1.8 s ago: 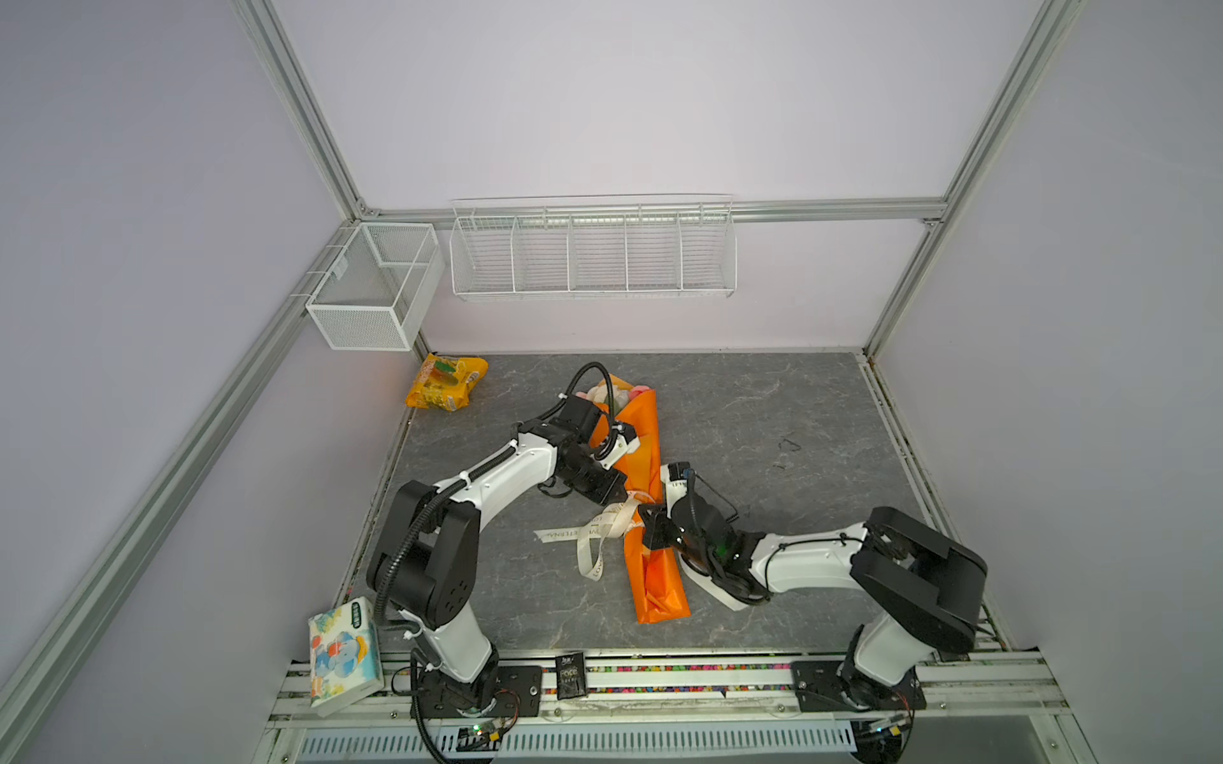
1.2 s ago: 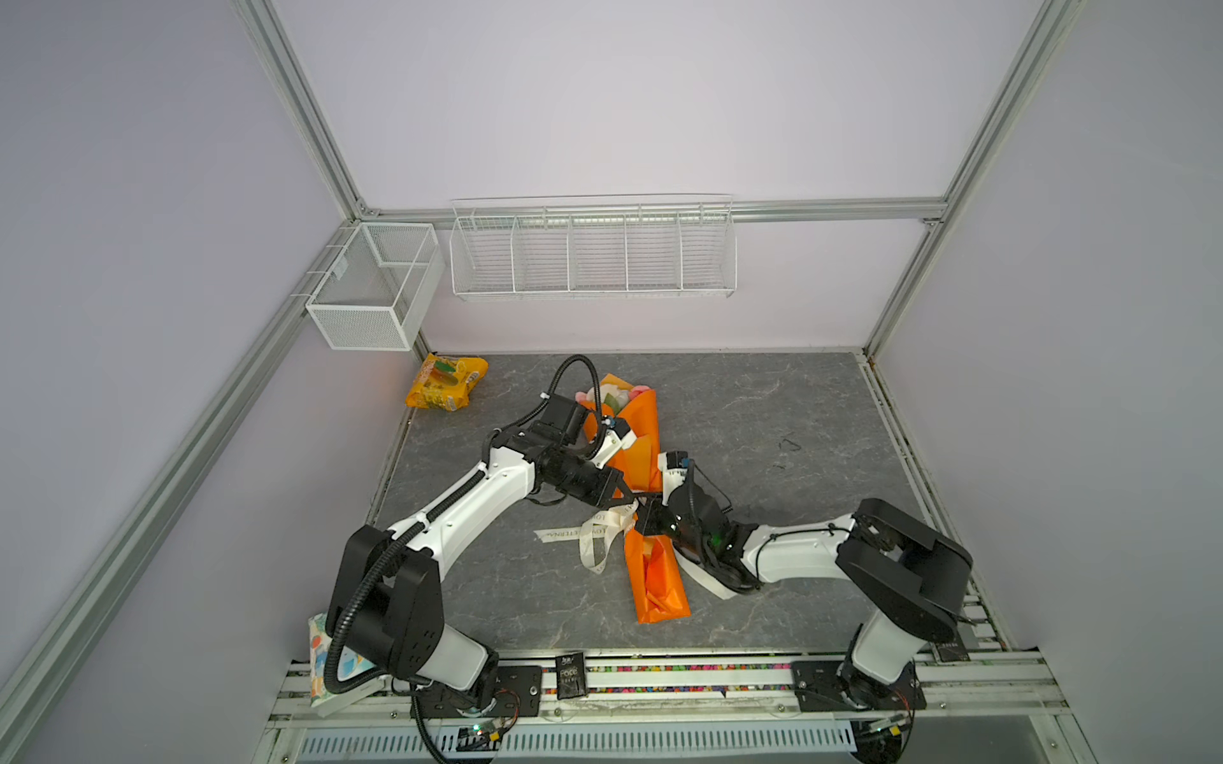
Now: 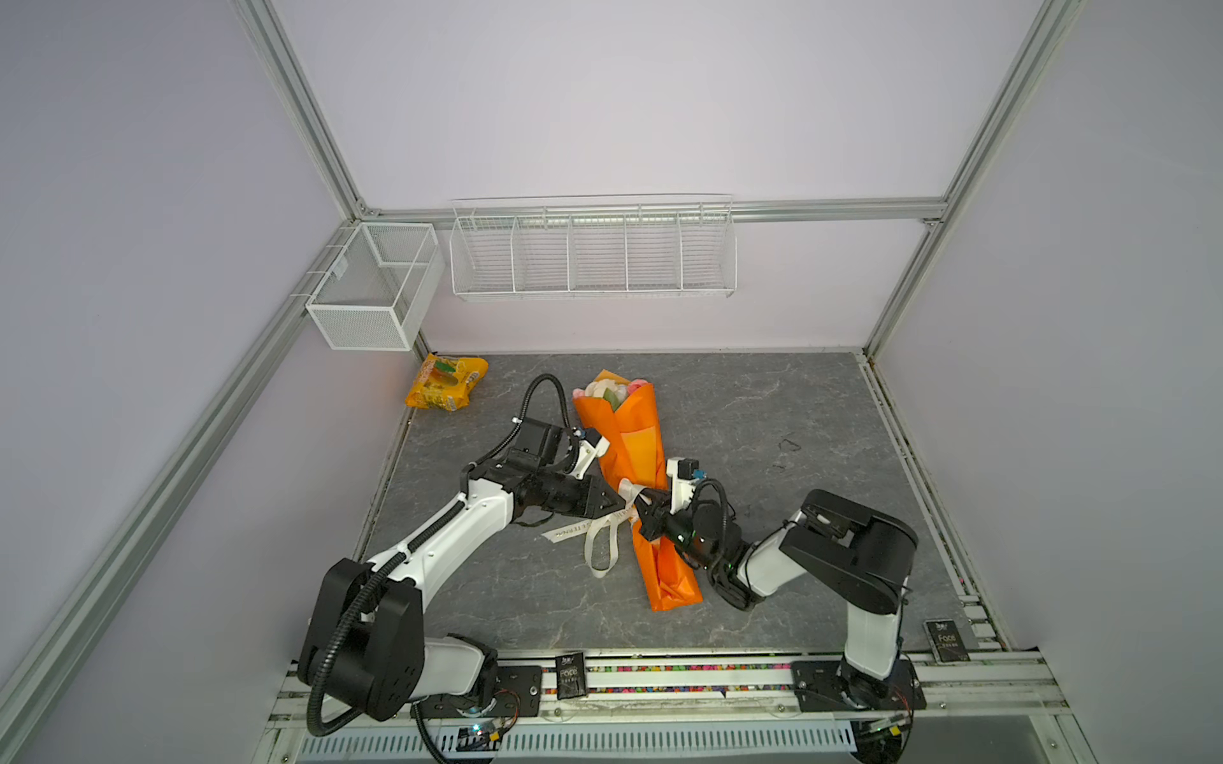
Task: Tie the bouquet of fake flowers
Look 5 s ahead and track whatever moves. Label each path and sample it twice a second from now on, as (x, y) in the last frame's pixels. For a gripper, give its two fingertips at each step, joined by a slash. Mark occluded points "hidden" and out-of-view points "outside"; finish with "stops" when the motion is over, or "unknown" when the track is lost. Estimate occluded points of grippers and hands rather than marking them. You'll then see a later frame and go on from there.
robot's left gripper: (616, 504)/(624, 504) (615, 489)/(628, 489) (623, 491)/(633, 492) (628, 493)/(628, 493) (628, 489)/(629, 489) (628, 487)/(629, 487) (627, 490)/(627, 490) (627, 493)/(628, 493) (628, 491)/(628, 491) (636, 488)/(637, 488) (642, 493)/(642, 493)
robot's right gripper: (630, 487)/(631, 487) (630, 487)/(631, 487) (631, 489)/(632, 489) (631, 490)/(633, 490) (643, 497)/(657, 494) (599, 530)/(611, 524) (599, 546)/(611, 543) (602, 545)/(614, 543) (613, 537)/(614, 537) (658, 532)/(659, 532) (689, 525)/(698, 523)

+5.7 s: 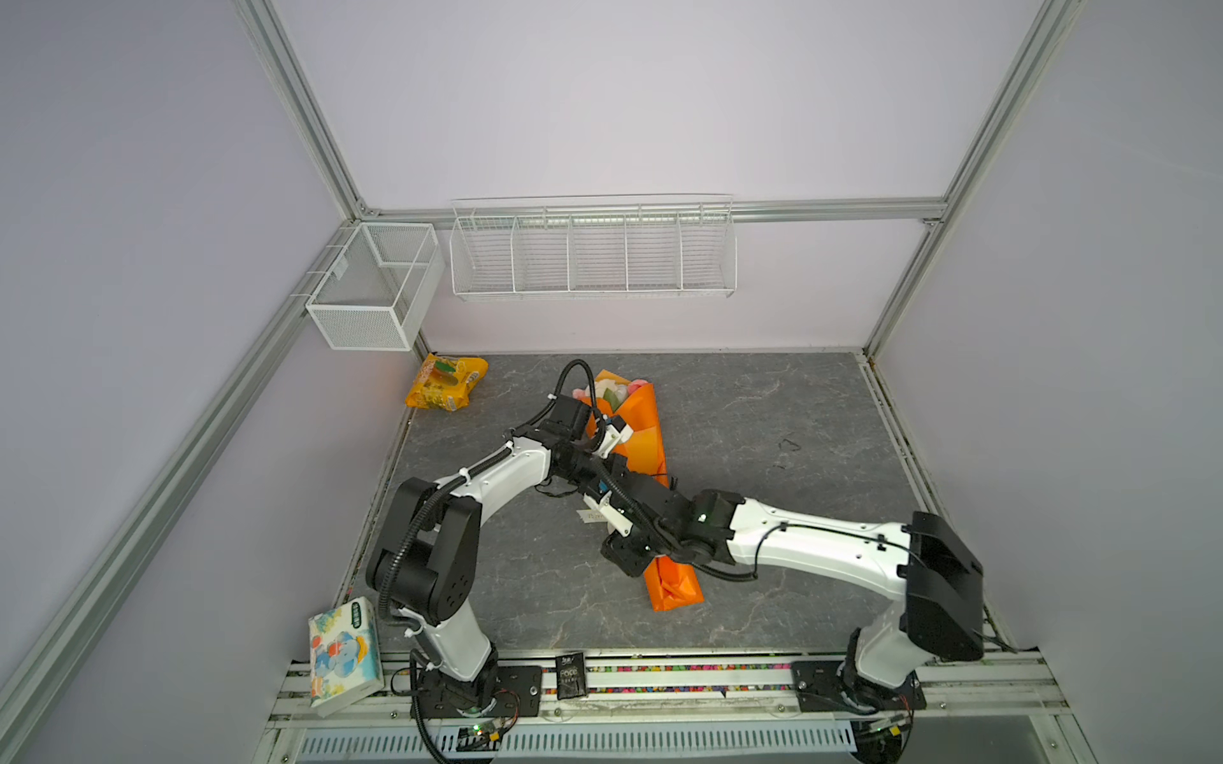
cream printed ribbon: (629, 514) (630, 514) (630, 514) (639, 514) (655, 515) (663, 513) (662, 511) (657, 508) stops
robot's left gripper: (641, 490)/(641, 490) (641, 491)/(641, 491) (640, 491)/(641, 491) (639, 490)/(639, 490) (626, 488)/(626, 488) (612, 489)/(613, 489) (604, 492)/(605, 492) (613, 496)/(614, 496) stops
robot's right gripper: (604, 552)/(620, 534) (625, 558)/(636, 540) (638, 547)/(638, 546) (659, 537)/(660, 536) (716, 528)/(718, 528) (731, 524)/(732, 523) (731, 517)/(733, 517) (702, 502)/(721, 495) (699, 537)/(715, 526) (693, 535)/(710, 521) (700, 524)/(701, 523)

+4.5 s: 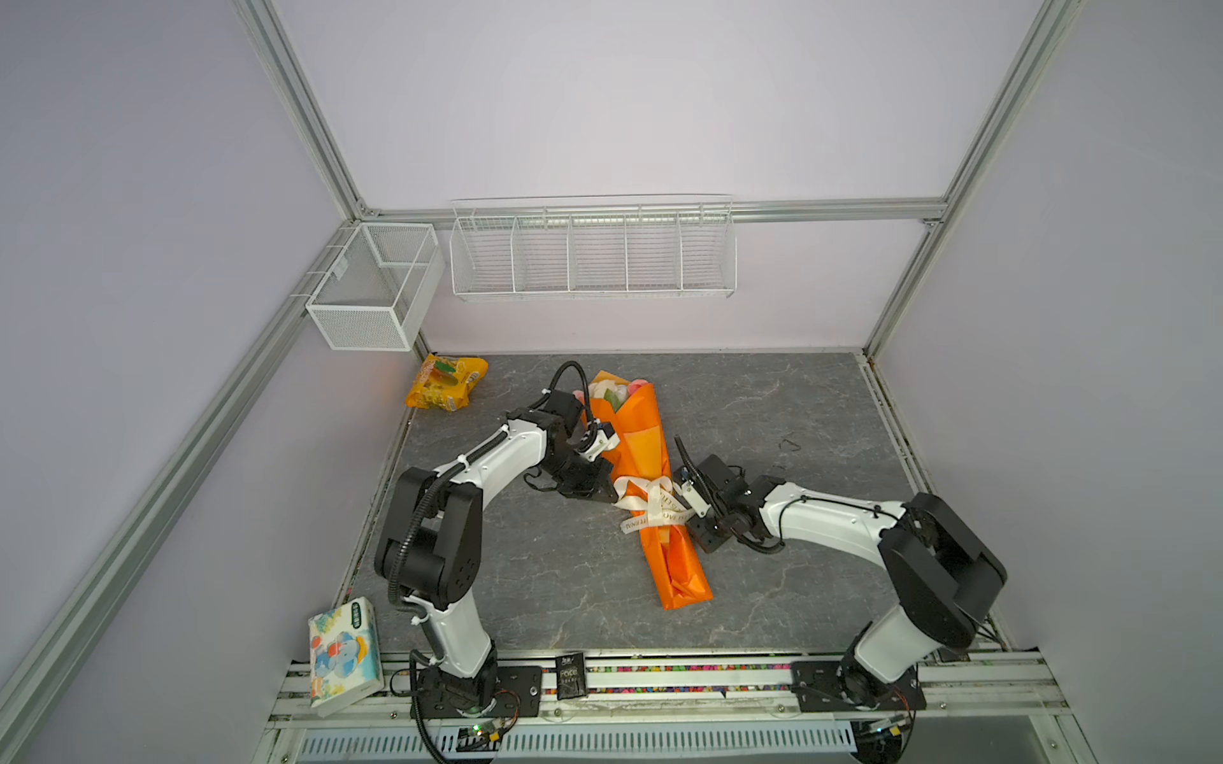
robot's right gripper: (693, 535)/(710, 521) (700, 524)/(701, 523) (709, 528)/(719, 521) (705, 517)/(718, 494) (708, 527)/(711, 504) (699, 517)/(700, 508) (710, 514)/(710, 513) (712, 535)/(713, 533) (696, 539)/(703, 514) (669, 528)/(673, 508) (678, 527)/(679, 517)

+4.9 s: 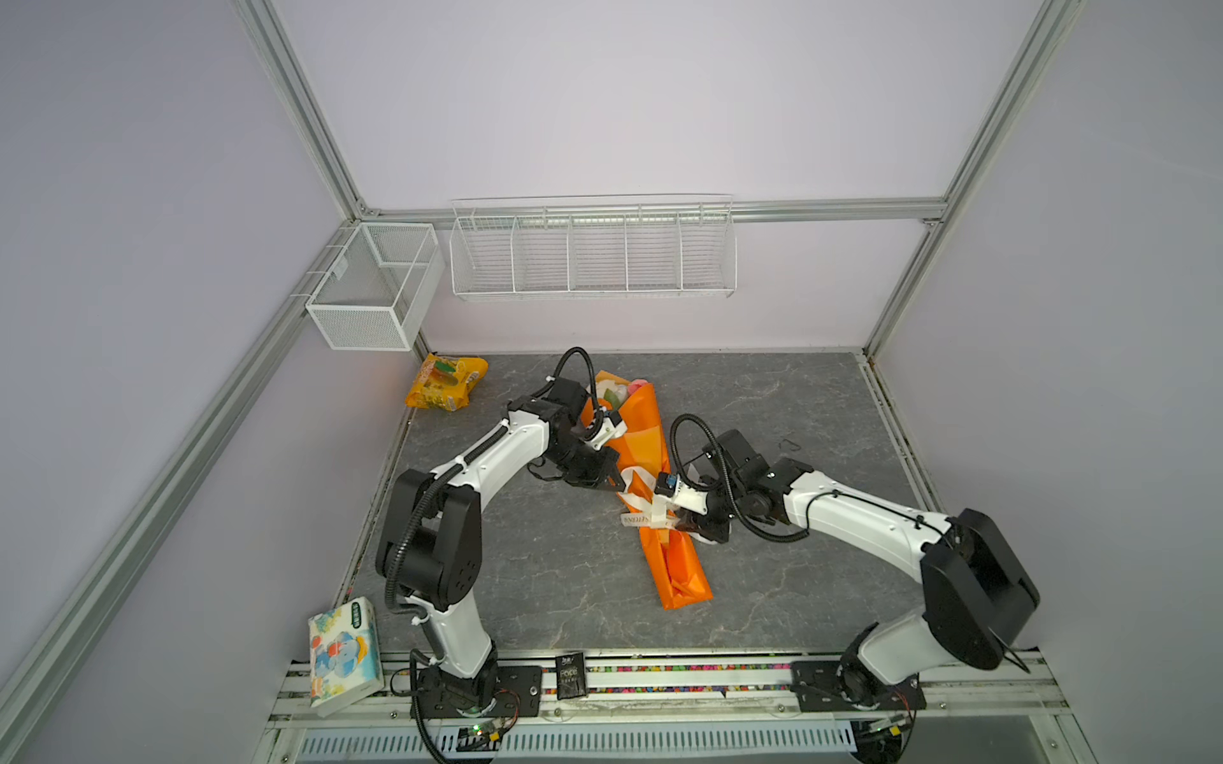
robot's left gripper: (623, 488)/(624, 488) (623, 489)/(624, 489) (622, 490)/(623, 490) (615, 493)/(615, 493) (605, 502)/(606, 502) (599, 505)/(600, 505) (590, 507)/(591, 507) (585, 514)/(586, 514) (579, 510)/(579, 510) (564, 510)/(564, 510) (548, 504)/(575, 506)
robot's right gripper: (678, 529)/(679, 517) (678, 532)/(680, 520) (686, 518)/(686, 517) (697, 503)/(698, 502) (699, 493)/(700, 492) (696, 495)/(697, 494) (697, 494)/(698, 493) (699, 486)/(700, 485) (691, 489)/(692, 488) stops

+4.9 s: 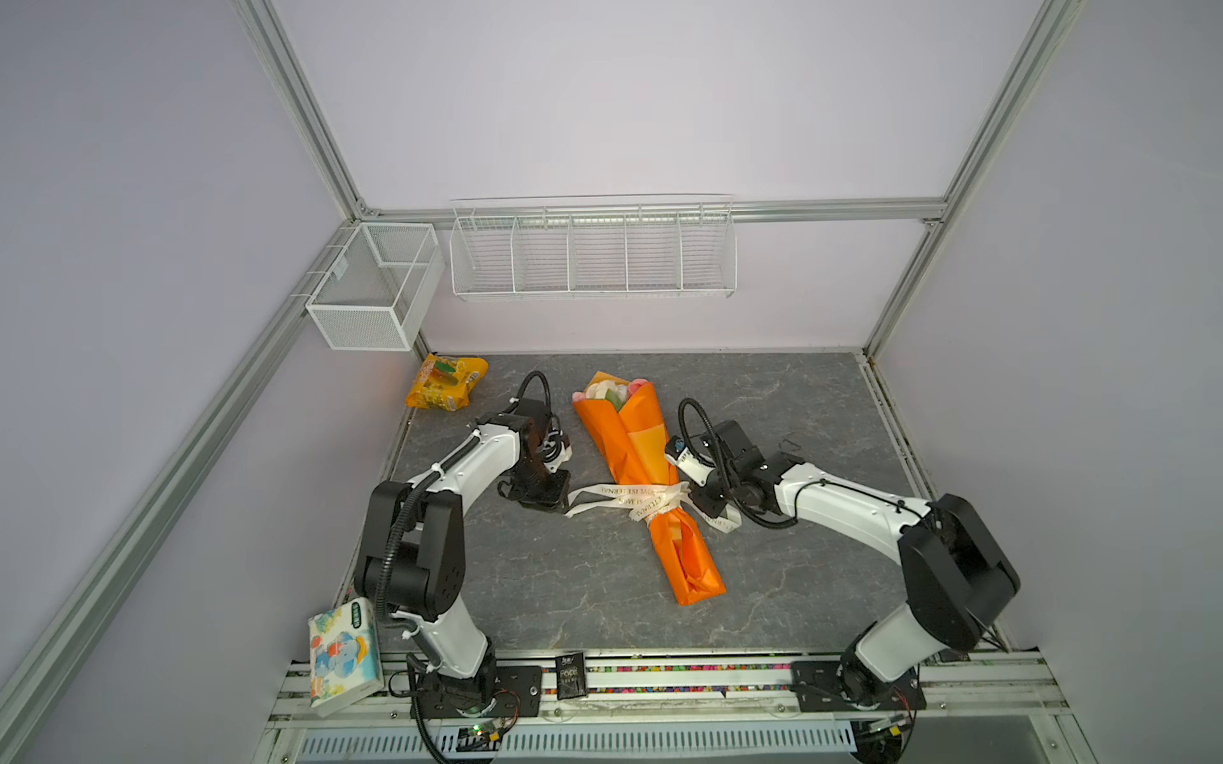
robot's left gripper: (554, 510)/(567, 511) (594, 482)/(620, 489) (623, 512)/(647, 520) (642, 512)/(644, 512) (626, 530)/(627, 530) (621, 539)/(622, 539) stops
robot's right gripper: (691, 489)/(692, 487) (689, 490)/(689, 489) (689, 490)/(689, 489) (688, 491)/(690, 488) (706, 485)/(717, 474) (694, 465)/(706, 460) (690, 506)/(699, 504) (679, 523)/(689, 523) (690, 501)/(703, 507) (666, 498)/(679, 512) (669, 490)/(682, 510)

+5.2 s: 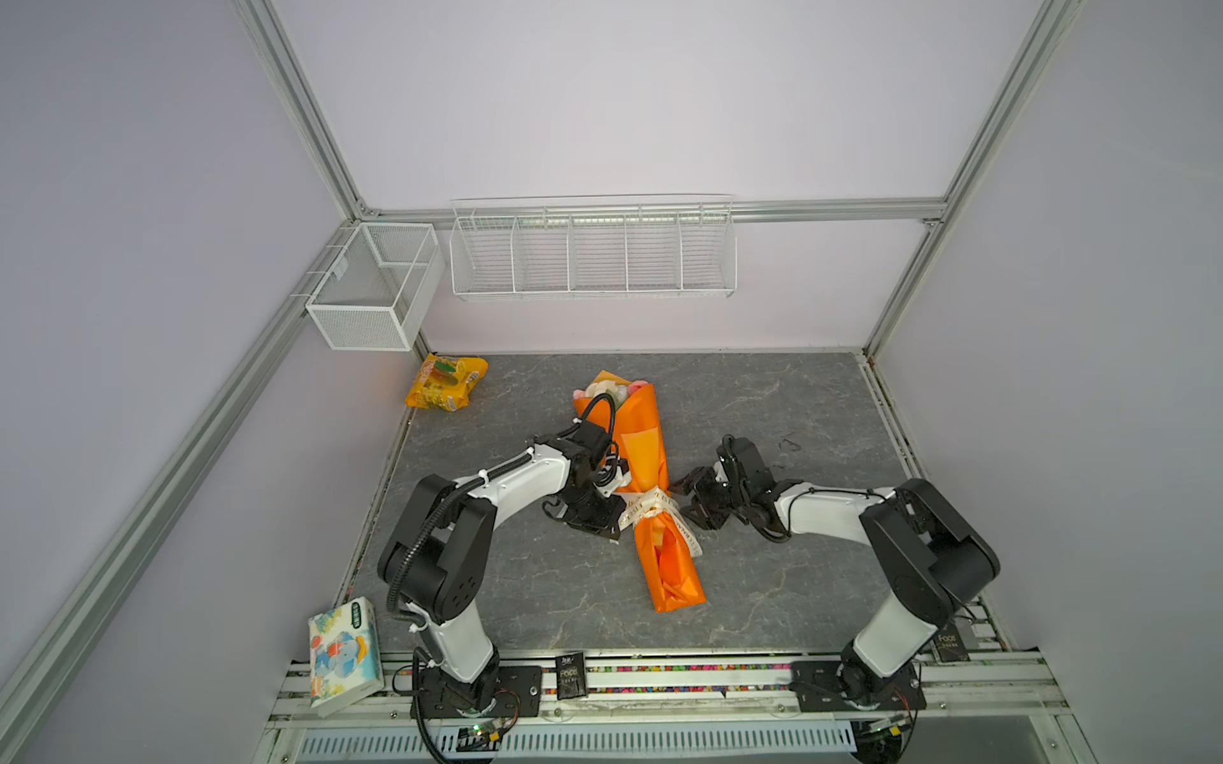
robot's left gripper: (617, 537)/(618, 537) (617, 536)/(618, 537) (617, 537)/(618, 537) (609, 538)/(610, 538) (596, 548)/(596, 548) (585, 556)/(586, 556) (574, 560)/(593, 555) (600, 509)/(618, 509) (616, 510)/(630, 512) (622, 507)/(623, 507) (619, 510)/(619, 510)
robot's right gripper: (668, 488)/(681, 510) (663, 496)/(666, 505) (678, 498)/(678, 498) (703, 494)/(704, 495) (724, 484)/(725, 484) (752, 475)/(753, 476) (745, 456)/(763, 463) (673, 513)/(686, 502) (663, 523)/(674, 511) (668, 507)/(668, 507) (679, 508)/(680, 508)

